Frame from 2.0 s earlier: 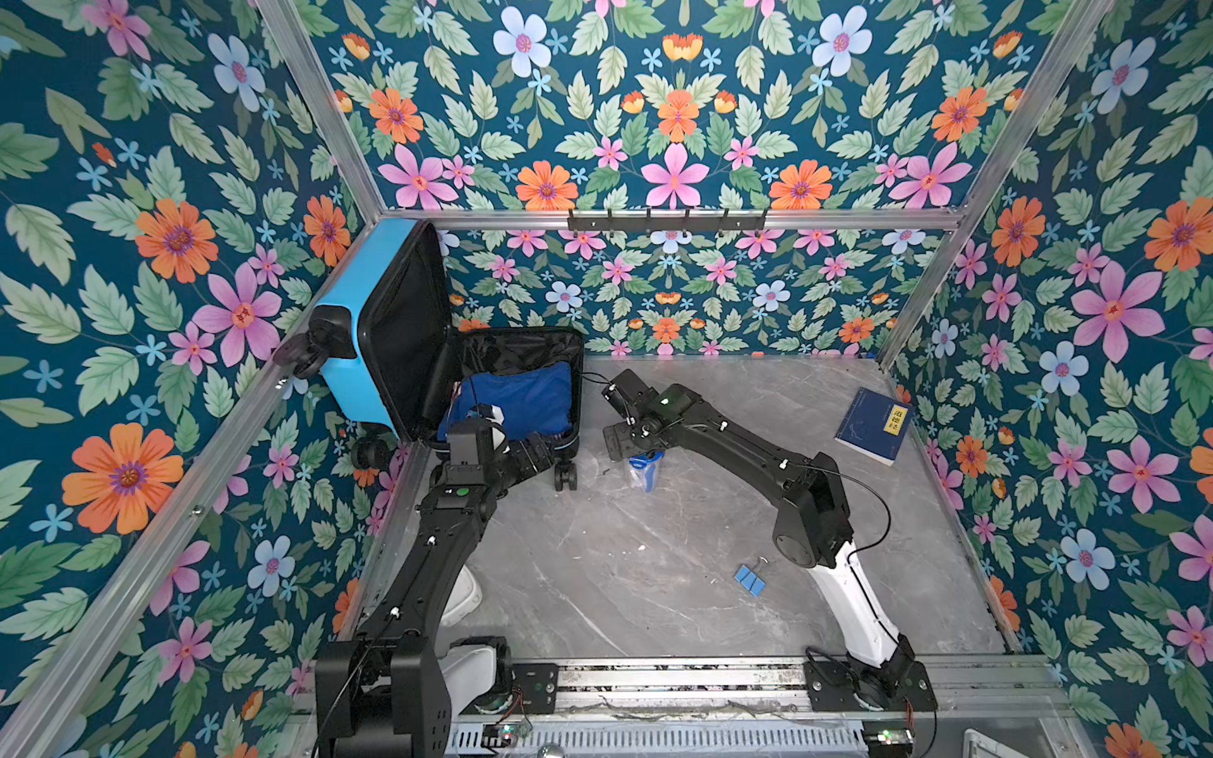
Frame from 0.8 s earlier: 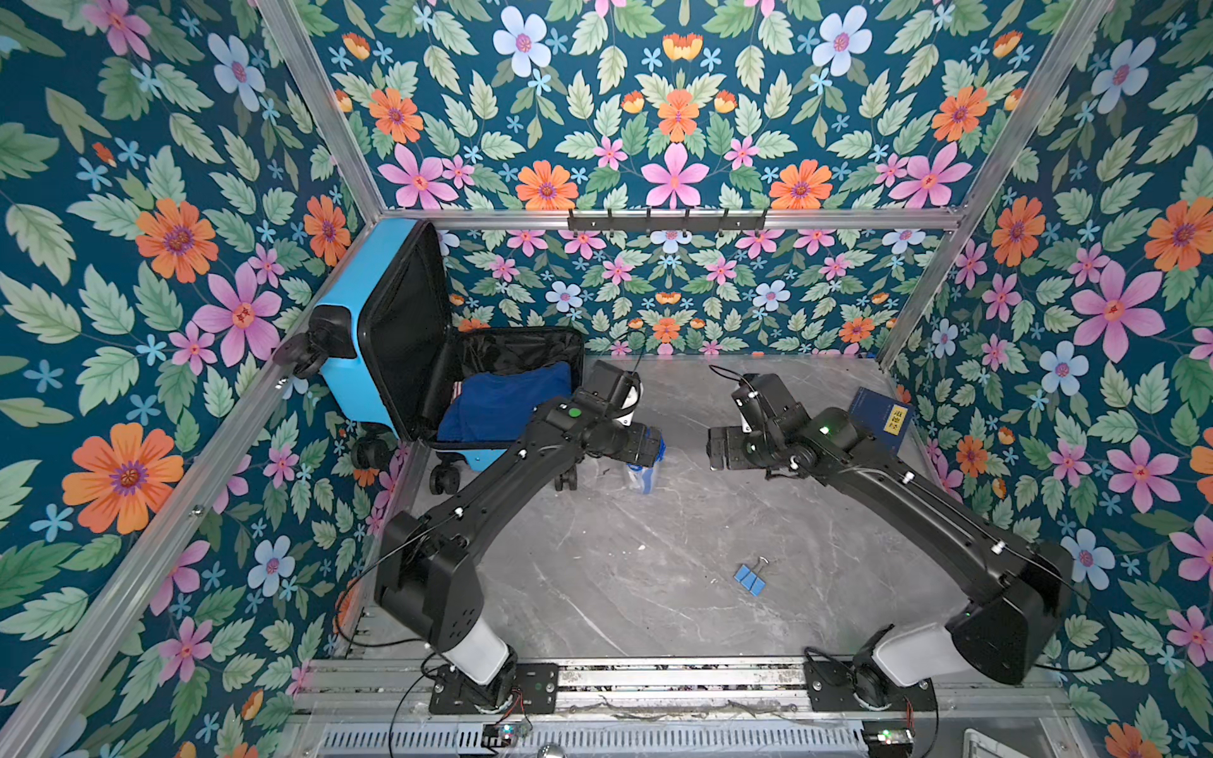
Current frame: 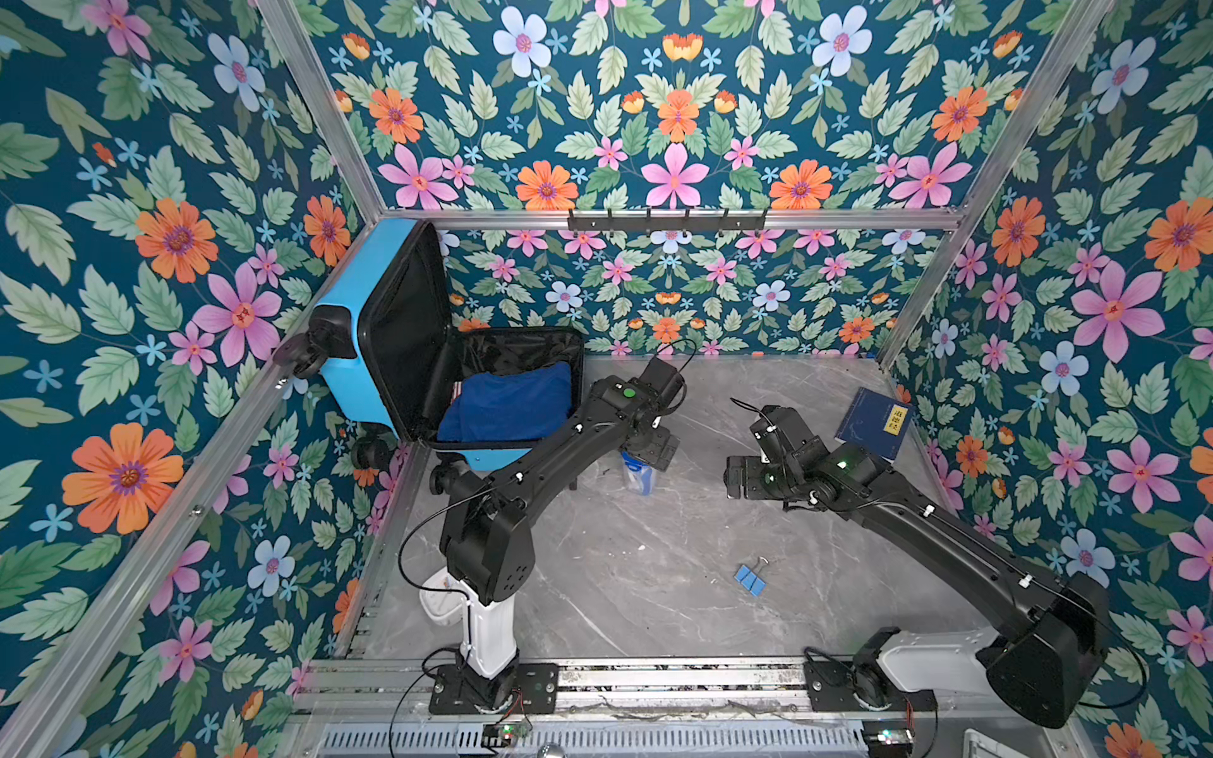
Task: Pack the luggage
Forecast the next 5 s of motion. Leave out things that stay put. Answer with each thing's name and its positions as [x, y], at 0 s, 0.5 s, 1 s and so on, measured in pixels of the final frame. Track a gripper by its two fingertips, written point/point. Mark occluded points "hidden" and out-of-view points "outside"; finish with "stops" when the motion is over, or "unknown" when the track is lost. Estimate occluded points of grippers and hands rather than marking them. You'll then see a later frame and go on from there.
clear and blue toiletry pouch: [633, 470] [633, 470] [633, 470] [627, 460] [579, 398] [530, 362] [527, 350] stops
robot's left gripper: [619, 438]/[661, 459] [623, 437]/[664, 458] [625, 444]/[664, 465] [629, 442]/[662, 458] [543, 388]/[578, 382] [497, 361]/[517, 341] [501, 354]/[510, 331] [497, 355]/[507, 326] [480, 344]/[492, 314] [511, 349]/[520, 336] [515, 361]/[515, 360]
robot's right gripper: [726, 479]/[775, 480] [726, 481]/[775, 482] [726, 480]/[775, 481] [725, 481]/[775, 482] [657, 477]/[699, 478] [606, 468]/[643, 471] [610, 473]/[649, 476] [615, 477]/[654, 480] stops

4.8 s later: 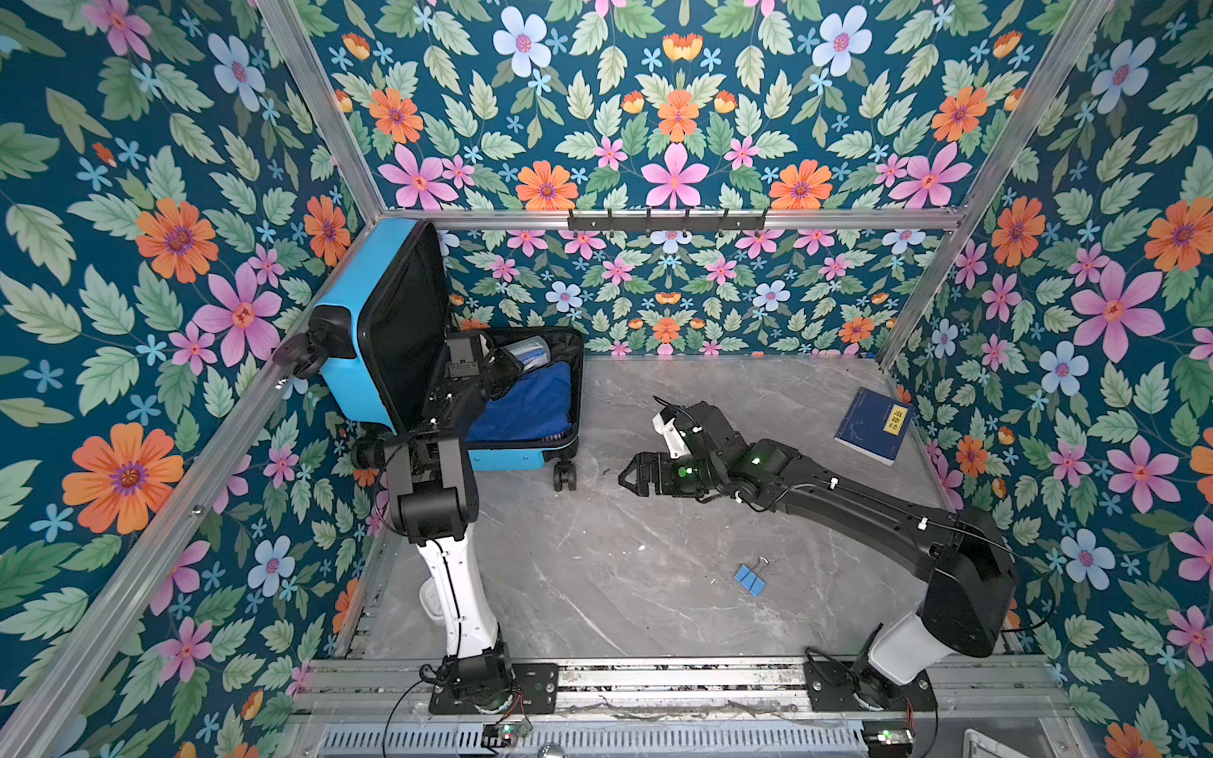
blue hard-shell suitcase: [451, 366] [451, 366] [451, 366] [451, 366] [451, 366] [451, 366] [451, 366] [451, 366] [469, 371] [489, 383] [504, 394]
robot's left gripper: [519, 364]/[521, 362] [516, 370]/[517, 370] [497, 363]/[501, 359] [512, 365]/[527, 356] [470, 355]/[504, 343] [359, 322]/[407, 302] [343, 304]/[390, 286] [339, 313]/[385, 297] [399, 314]/[441, 300] [472, 314]/[521, 307] [379, 406]/[406, 377]
robot's right gripper: [621, 479]/[659, 481] [620, 476]/[659, 478] [621, 478]/[660, 481] [626, 476]/[665, 478] [628, 471]/[668, 470] [621, 474]/[659, 473] [620, 479]/[659, 479] [610, 478]/[648, 479] [607, 475]/[646, 477] [608, 464]/[645, 466] [608, 431]/[642, 440]

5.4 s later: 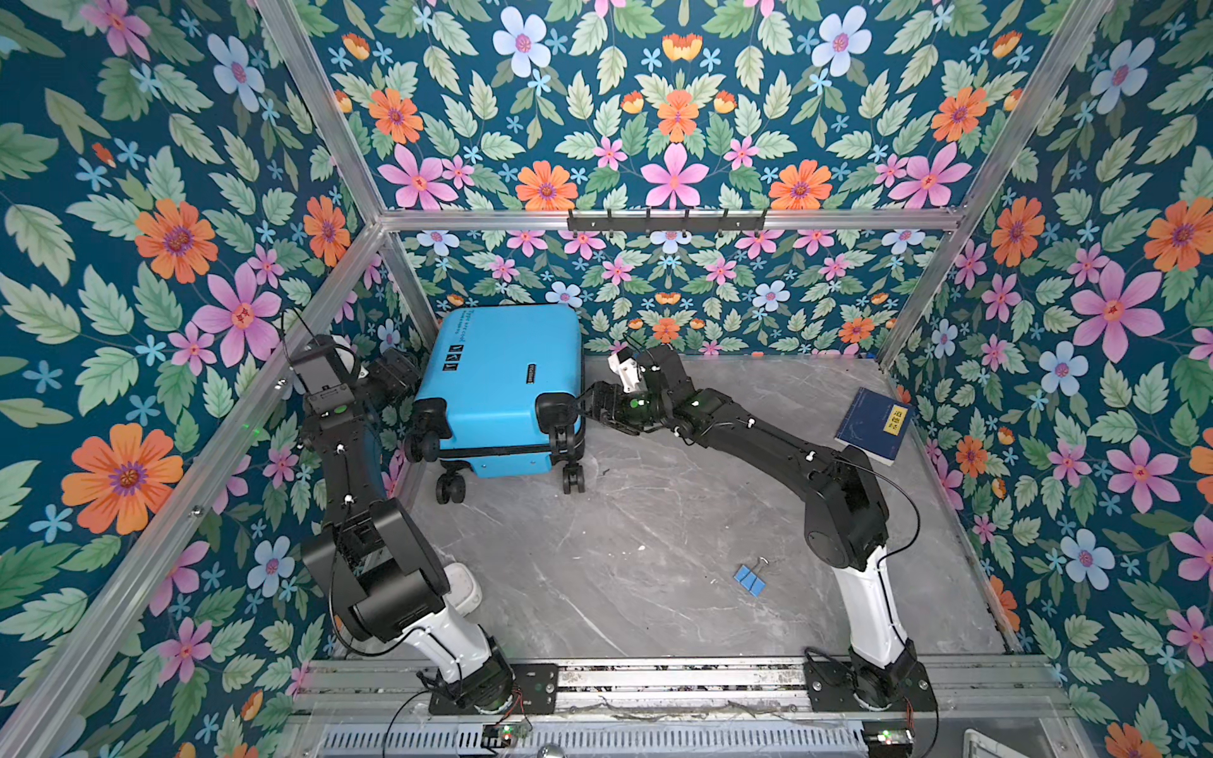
blue hard-shell suitcase: [504, 394] [504, 394] [504, 394] [504, 394] [535, 407] [574, 423] [610, 436] [622, 436] [627, 435] [640, 434] [668, 437]
robot's left gripper: [374, 388]/[406, 358] [382, 415]/[412, 384] [393, 403]/[423, 375] [397, 397]/[428, 370] [421, 391]/[453, 367] [473, 387]/[512, 368] [477, 410]/[517, 391] [482, 424]/[516, 403] [504, 441]/[533, 422] [530, 439]/[559, 423] [556, 431]/[587, 417]
robot's right gripper: [572, 405]/[600, 416] [545, 415]/[574, 418] [549, 428]/[580, 429] [545, 428]/[569, 430] [563, 435]/[585, 438] [612, 458]/[633, 462] [669, 489]/[689, 493] [700, 483]/[736, 490] [737, 448]/[763, 467] [716, 435]/[743, 454] [738, 449]/[769, 467]

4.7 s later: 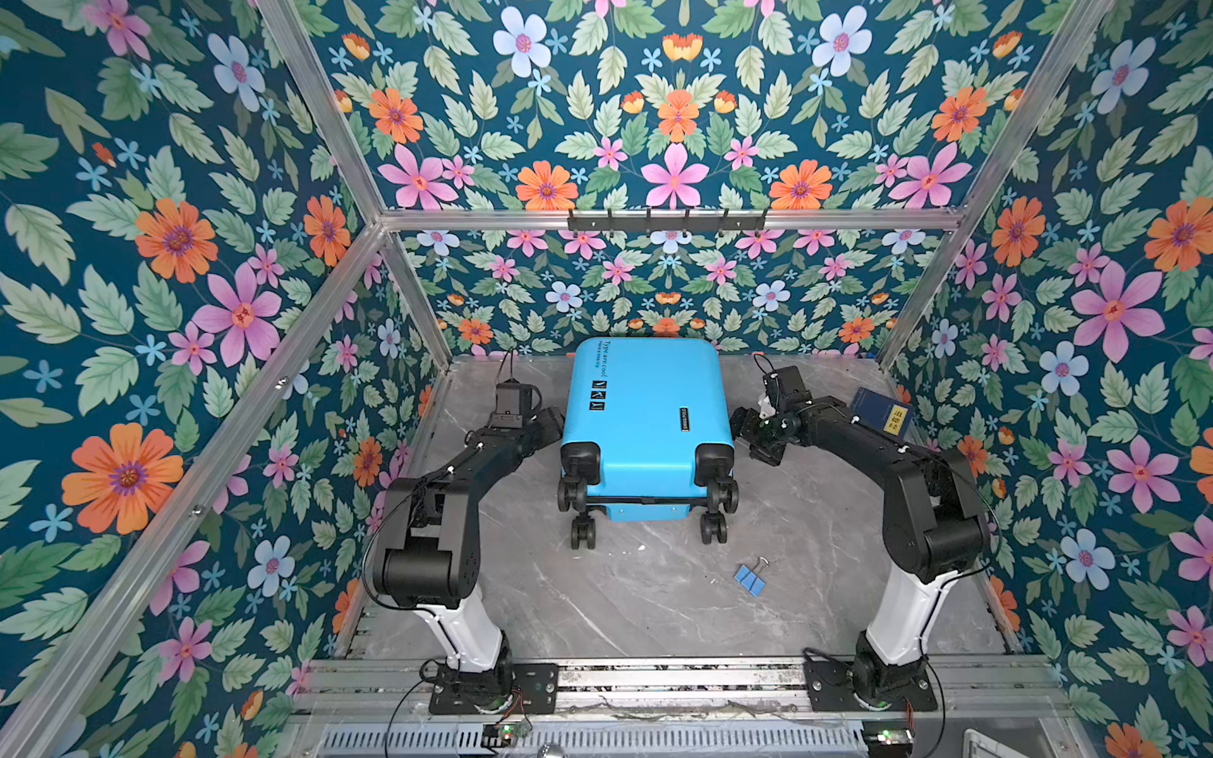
blue hard-shell suitcase: [648, 432] [679, 440] [677, 430] [674, 412] [679, 420] [681, 429] [680, 430] [681, 429] [685, 426] [692, 413] [697, 400]
robot's left gripper: [539, 437]/[569, 422] [566, 436]/[597, 423] [564, 440]/[595, 426] [567, 432]/[598, 417] [562, 444]/[598, 430] [550, 475]/[588, 462] [547, 492]/[582, 483] [574, 482]/[604, 476] [588, 460]/[616, 453] [601, 424]/[627, 416] [563, 436]/[600, 433]
robot's right gripper: [720, 435]/[748, 453] [750, 453]/[781, 471] [743, 429]/[775, 444] [732, 390]/[761, 406] [755, 389]/[788, 411] [775, 425]/[810, 446] [795, 452]/[830, 468] [766, 481]/[809, 486] [756, 467]/[795, 471] [746, 438]/[788, 445] [772, 440]/[818, 449]

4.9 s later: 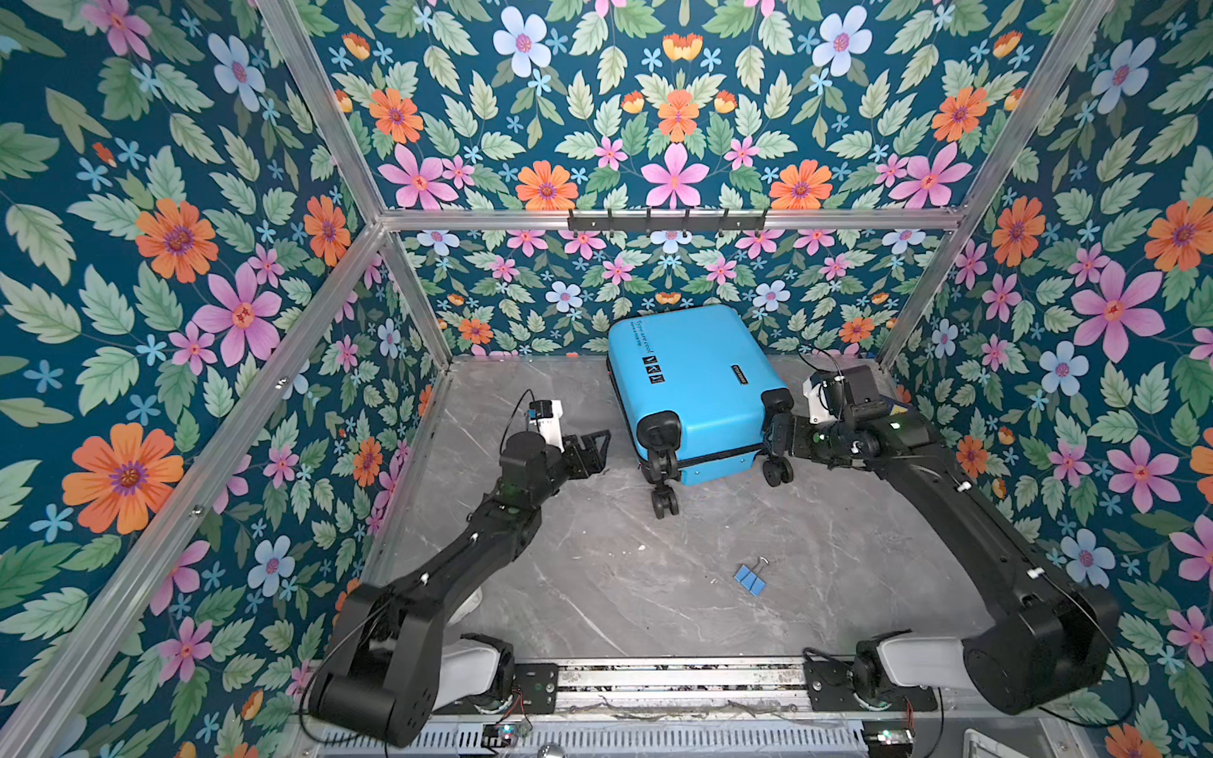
robot's left gripper: [577, 437]/[608, 433] [533, 417]/[577, 416] [555, 455]/[587, 452] [554, 491]/[583, 485] [564, 495]/[592, 492] [604, 492]/[624, 499] [629, 473]/[643, 480] [635, 465]/[648, 472] [645, 467]/[650, 470] [644, 472]/[644, 472] [648, 483]/[648, 483]
robot's right gripper: [765, 439]/[810, 447] [781, 420]/[825, 432] [676, 453]/[711, 452] [638, 477]/[675, 471] [652, 466]/[669, 463] [655, 463]/[674, 458] [654, 464]/[673, 459] [655, 467]/[675, 463] [657, 468]/[677, 463] [654, 468]/[673, 464] [646, 470]/[666, 466]

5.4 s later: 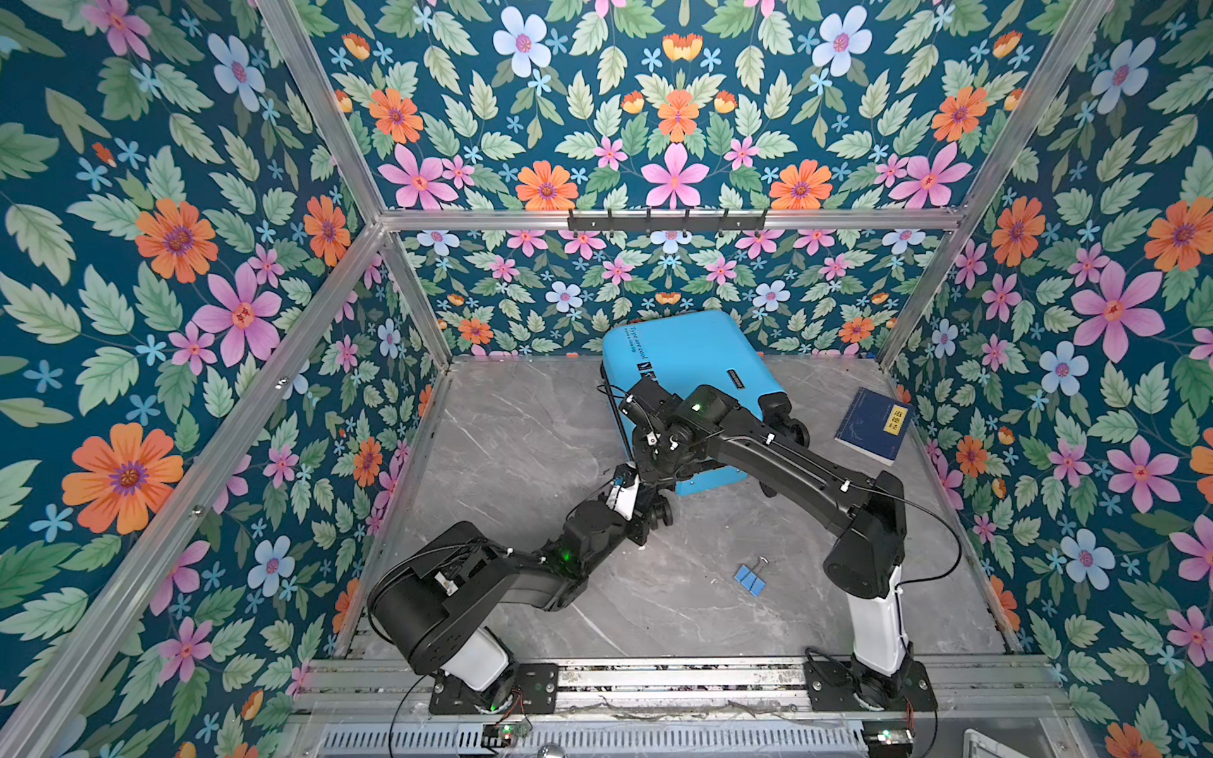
blue hard-shell suitcase: [696, 406] [696, 406] [696, 406] [696, 406] [690, 407] [679, 411] [660, 413] [639, 416] [625, 417] stops
robot's left gripper: [655, 490]/[655, 490] [648, 489]/[648, 489] [648, 487]/[648, 487] [649, 488]/[649, 488] [646, 486]/[646, 486] [630, 487]/[630, 487] [619, 484]/[619, 484] [659, 485]/[659, 485] [703, 490]/[703, 490] [703, 487]/[717, 498] [651, 456]/[683, 465]
robot's right gripper: [644, 476]/[663, 473] [679, 455]/[728, 454] [780, 448]/[831, 454] [772, 437]/[810, 436] [768, 441]/[785, 440] [745, 446]/[763, 448] [721, 455]/[741, 456] [687, 457]/[706, 460] [672, 466]/[689, 470] [669, 461]/[691, 467] [712, 462]/[748, 469]

